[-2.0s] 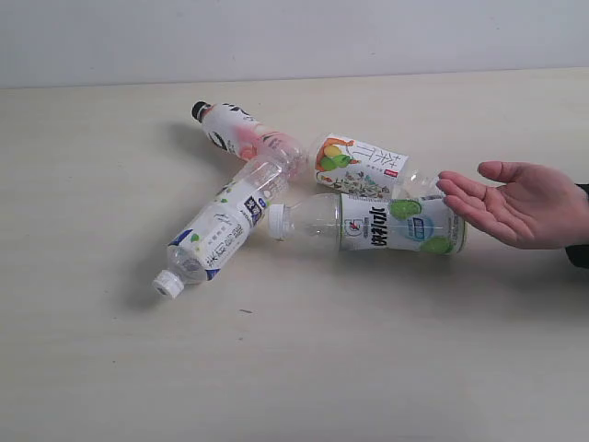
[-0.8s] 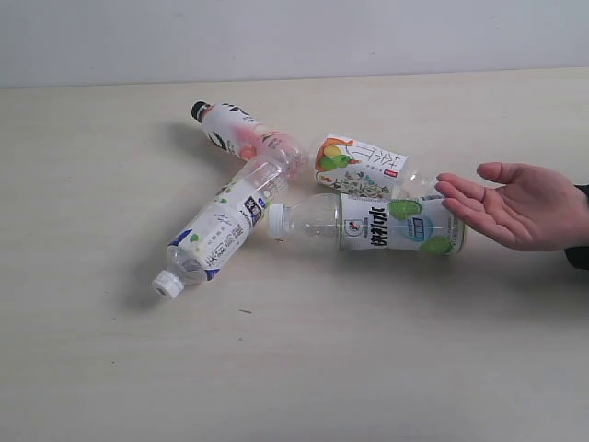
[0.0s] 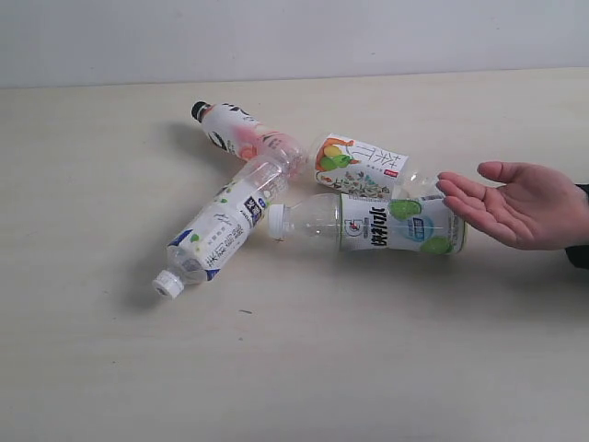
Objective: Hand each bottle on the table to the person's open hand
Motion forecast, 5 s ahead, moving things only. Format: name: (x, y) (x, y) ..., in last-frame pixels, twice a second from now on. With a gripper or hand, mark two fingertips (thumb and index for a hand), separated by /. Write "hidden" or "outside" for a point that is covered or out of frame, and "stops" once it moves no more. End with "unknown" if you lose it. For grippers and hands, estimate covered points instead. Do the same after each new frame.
clear bottle with white and blue label: (225, 224) (225, 224) (225, 224) (225, 224) (225, 224) (225, 224) (225, 224) (225, 224) (218, 227) (356, 178) (493, 128)
person's hand: (478, 168)/(438, 175) (477, 168)/(436, 175) (477, 168)/(436, 176) (476, 170)/(435, 178) (475, 172)/(433, 180) (477, 172)/(434, 181) (476, 171)/(433, 181) (474, 171)/(432, 181) (476, 171)/(434, 180) (475, 174)/(433, 184) (475, 177)/(432, 188)
robot's left gripper: outside (190, 153)/(203, 163) (230, 170)/(279, 209) (229, 169)/(277, 209) (224, 191)/(272, 230) (224, 199)/(270, 237) (224, 198)/(270, 237) (227, 204)/(269, 240) (223, 211)/(260, 242) (250, 165)/(306, 178) (498, 126)/outside

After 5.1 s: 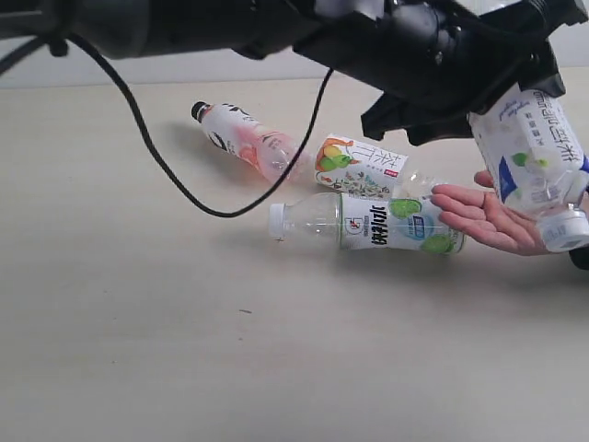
clear bottle with white and blue label: (521, 118) (511, 186) (514, 194) (520, 192) (528, 186) (551, 173) hidden hidden hidden hidden hidden
person's hand: (475, 178)/(432, 189) (477, 182)/(432, 197) (480, 181)/(436, 199) (486, 177)/(441, 197) (505, 162)/(458, 186) (529, 133)/(484, 162) outside outside outside (560, 50)/(484, 86) (489, 121)/(456, 137)
robot's left gripper: (508, 140)/outside (492, 215)/(561, 184) (500, 211)/(570, 180) (495, 210)/(577, 182) (503, 204)/outside (434, 138)/(526, 127) (150, 76)/(219, 118) (152, 123)/(155, 125) (160, 124)/(162, 125) (156, 145)/(159, 147) (177, 149)/(179, 150)

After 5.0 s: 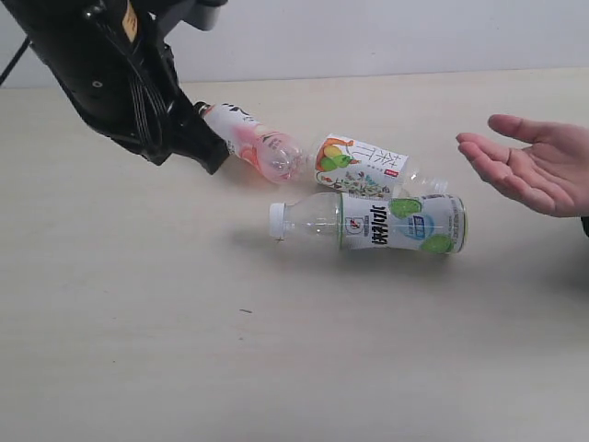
pink bottle with black cap: (250, 141) (250, 141) (250, 141) (250, 141) (250, 141) (250, 141) (250, 141) (248, 142) (240, 136) (279, 98) (455, 123)
person's hand: (489, 121)/(456, 137) (475, 143)/(434, 171) (468, 160)/(417, 180) (469, 155)/(422, 175) (468, 153)/(424, 173) (466, 154)/(423, 174) (466, 155)/(422, 175) (465, 156)/(421, 176) (463, 157)/(419, 178) (462, 158)/(418, 180) (461, 162)/(416, 186)
robot's left gripper: (177, 149)/(179, 150) (166, 112)/(167, 112) (194, 62)/(193, 63) (233, 74)/(233, 74) (249, 98)/(247, 101) (276, 84)/(242, 139) (280, 103)/(248, 156) (281, 119)/(252, 168) (258, 112)/(239, 143) (283, 76)/(305, 114) (469, 148)/(545, 147)

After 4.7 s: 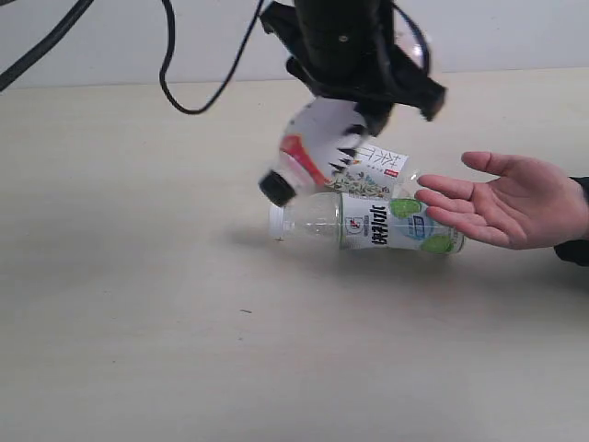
pink bottle with black cap: (348, 112) (526, 131) (517, 179) (513, 189) (511, 192) (520, 184) (585, 120) hidden hidden hidden hidden
person's hand: (461, 158)/(417, 180) (460, 164)/(415, 190) (465, 168)/(420, 190) (465, 172)/(419, 192) (464, 175)/(416, 194) (461, 174)/(413, 198) (561, 92)/(529, 120) outside outside outside (574, 116)/(523, 153)
robot's left gripper: (357, 106)/(404, 135) (525, 147)/outside (513, 198)/(579, 177) (507, 211)/(569, 191) (505, 213)/(568, 195) (480, 211)/outside (423, 119)/(547, 168) (475, 122)/(476, 123) stops

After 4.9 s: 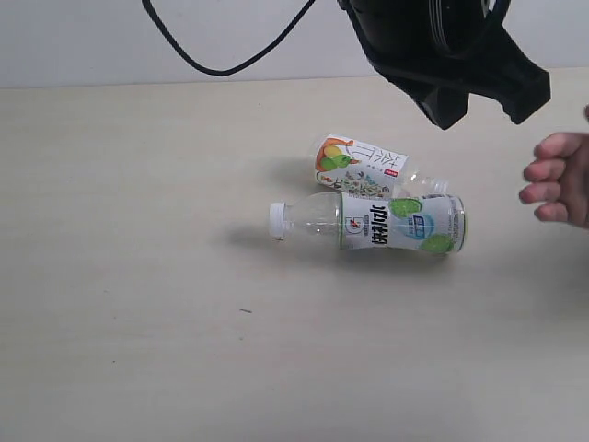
person's hand: (585, 110)/(535, 151) (527, 136)/(479, 163) (468, 162)/(422, 174) (486, 159)/(443, 172) (486, 161)/(442, 176) (487, 166)/(442, 182) (487, 170)/(442, 187) (484, 172)/(440, 190) stops
robot's left gripper: (474, 124)/(475, 124) (474, 124)/(475, 124) (476, 125)/(476, 125) (498, 94)/(498, 94) (381, 140)/(381, 141) (358, 166)/(355, 187) (354, 162)/(349, 239) (352, 185)/(346, 258) (364, 189)/(361, 262) (360, 199)/(358, 271) (354, 214)/(351, 265)

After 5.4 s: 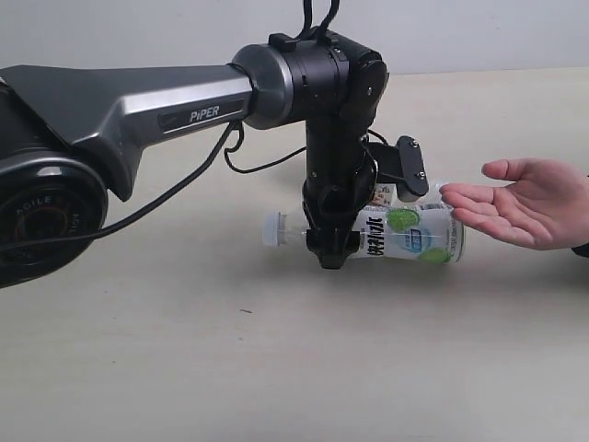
clear bottle with green lime label: (367, 232) (368, 193) (383, 165) (377, 112) (493, 110) (528, 175) (520, 193) (523, 188) (526, 178) hidden hidden
person's hand: (482, 169)/(440, 189) (481, 170)/(442, 190) (499, 186)/(439, 215) (475, 180)/(426, 199) (477, 181)/(427, 202) (480, 183)/(433, 204) (478, 191)/(434, 217) (479, 188)/(433, 215) (481, 179)/(436, 207) outside outside
robot's left gripper: (348, 219)/(346, 270) (345, 186)/(352, 238) (351, 158)/(368, 214) (344, 141)/(407, 171) (475, 172)/(572, 161) (538, 239)/outside (520, 252)/outside (499, 255)/outside (491, 229)/outside (417, 150)/(533, 188) (429, 157)/(434, 160)

